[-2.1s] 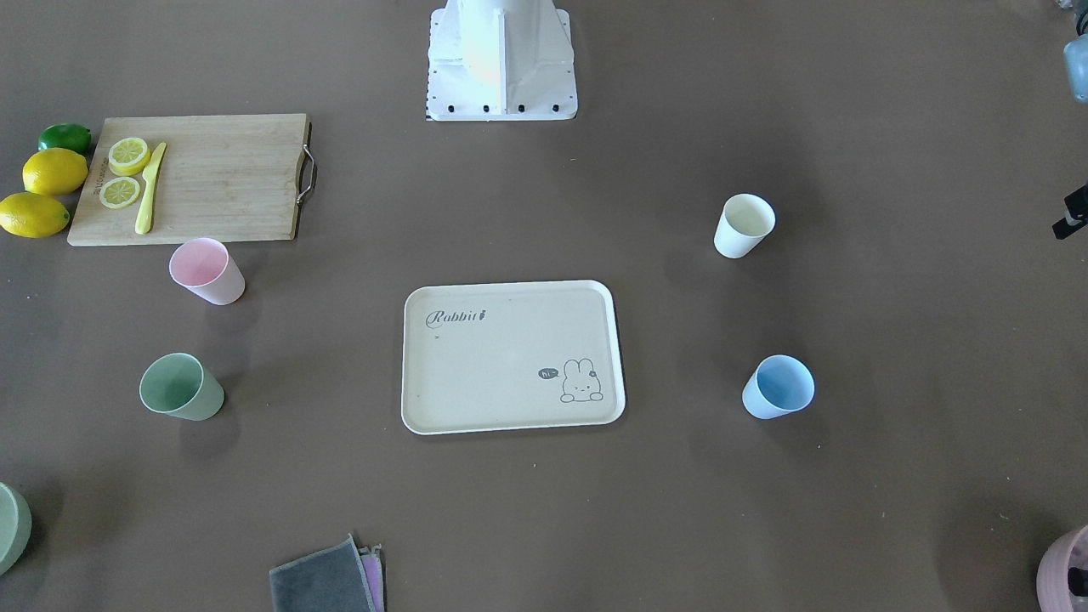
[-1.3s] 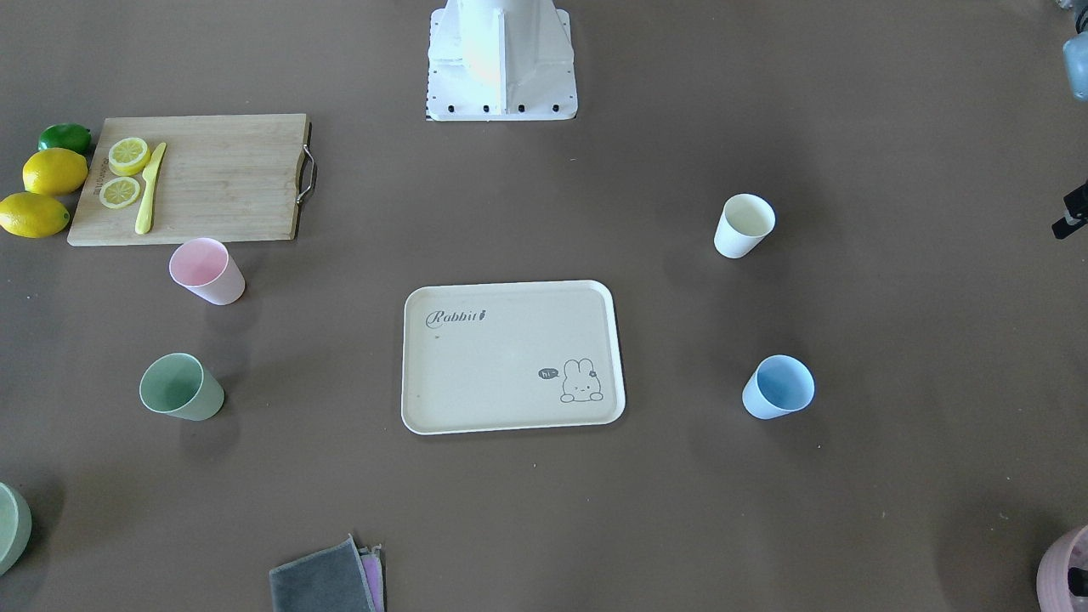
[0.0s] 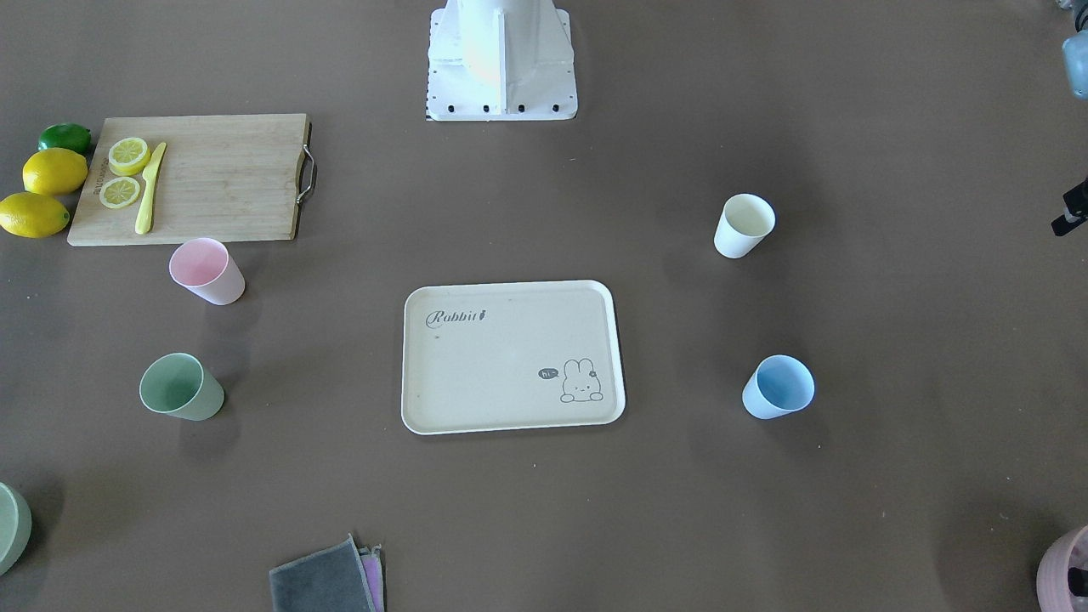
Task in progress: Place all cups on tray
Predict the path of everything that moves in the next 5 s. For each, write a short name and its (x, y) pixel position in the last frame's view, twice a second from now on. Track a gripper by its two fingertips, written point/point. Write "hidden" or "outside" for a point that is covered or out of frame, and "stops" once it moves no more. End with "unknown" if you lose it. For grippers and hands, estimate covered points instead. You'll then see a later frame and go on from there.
pink cup: (206, 270) (206, 270) (206, 270) (206, 270) (206, 270) (206, 270) (206, 270) (210, 269) (214, 269) (280, 289) (356, 312)
robot's left gripper: outside/(1057, 232) outside/(1085, 226) outside outside outside outside/(1065, 223) outside/(1050, 229) outside/(1051, 229) (1086, 247)/(1023, 236) (966, 248)/(910, 239) (862, 230)/(809, 219)
robot's right gripper: outside outside outside outside outside (108, 254)/(41, 275) (176, 261)/(115, 279) (202, 276)/(148, 291) (197, 278)/(183, 283) (240, 291)/(239, 292) (339, 326)/(337, 326)

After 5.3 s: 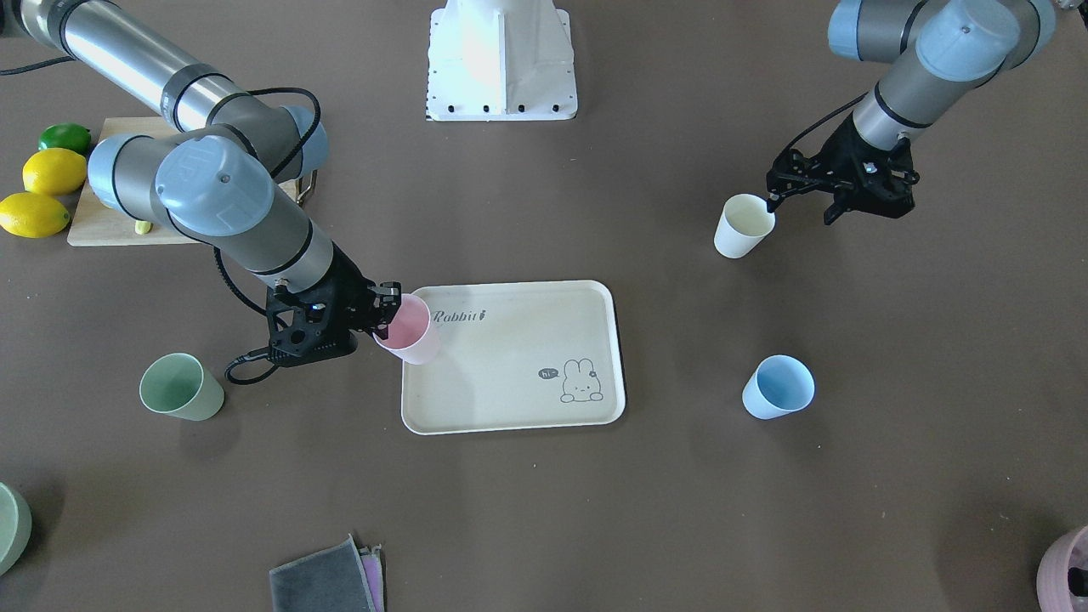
pink cup: (406, 328) (415, 325) (424, 321) (433, 318) stops
cream cup: (743, 224) (737, 224) (731, 223) (725, 223) (678, 252) (628, 284) (583, 313) stops
green cup: (180, 386) (180, 386) (180, 386) (180, 386) (180, 386) (180, 386) (180, 386) (180, 386) (237, 388) (311, 389) (366, 383)
robot's left gripper: (824, 221)/(771, 209) (802, 222)/(750, 209) (779, 227)/(741, 219) (749, 228)/(747, 227) (684, 252)/(682, 252) (626, 303)/(624, 303) (612, 316)/(604, 315) (646, 328)/(594, 323) (774, 356)/(706, 343) (873, 381)/(801, 367) (889, 397)/(818, 384)
robot's right gripper: (383, 334)/(381, 335) (412, 321)/(408, 322) (427, 314)/(373, 326) (304, 323)/(238, 336) (123, 387)/(52, 402) (122, 398)/(52, 411) (179, 377)/(113, 392) (168, 384)/(139, 390) (178, 402)/(176, 402) (307, 384)/(304, 385) (403, 364)/(401, 364)

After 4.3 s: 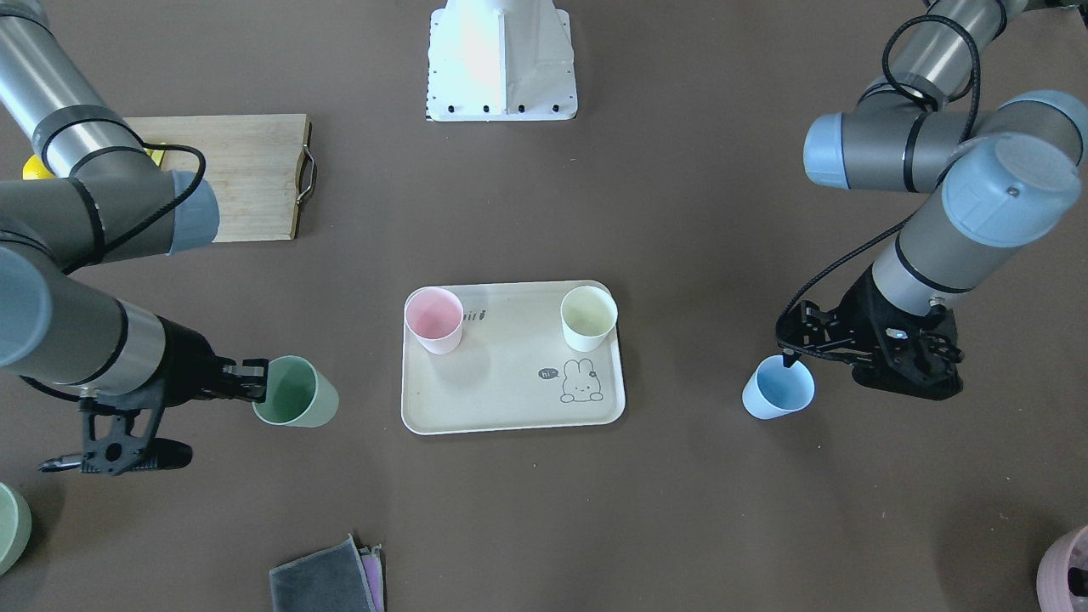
green cup: (294, 391) (349, 385) (404, 379) (433, 375) stops
blue cup: (779, 386) (779, 386) (779, 386) (769, 385) (741, 383) (631, 373) (565, 367) stops
robot's left gripper: (855, 374)/(784, 360) (889, 393)/(818, 381) (864, 393)/(797, 379) (835, 388)/(788, 378) (769, 390)/(768, 389) (648, 372)/(646, 372) (595, 366)/(586, 364) (673, 370)/(611, 361) (833, 351)/(761, 334) (1032, 323)/(954, 300) outside/(1014, 264)
robot's right gripper: (260, 395)/(258, 395) (389, 364)/(387, 364) (423, 368)/(403, 370) (418, 369)/(349, 375) (340, 372)/(270, 376) (244, 373)/(175, 379) (205, 374)/(135, 380) (170, 377)/(99, 383) (71, 374)/outside outside outside

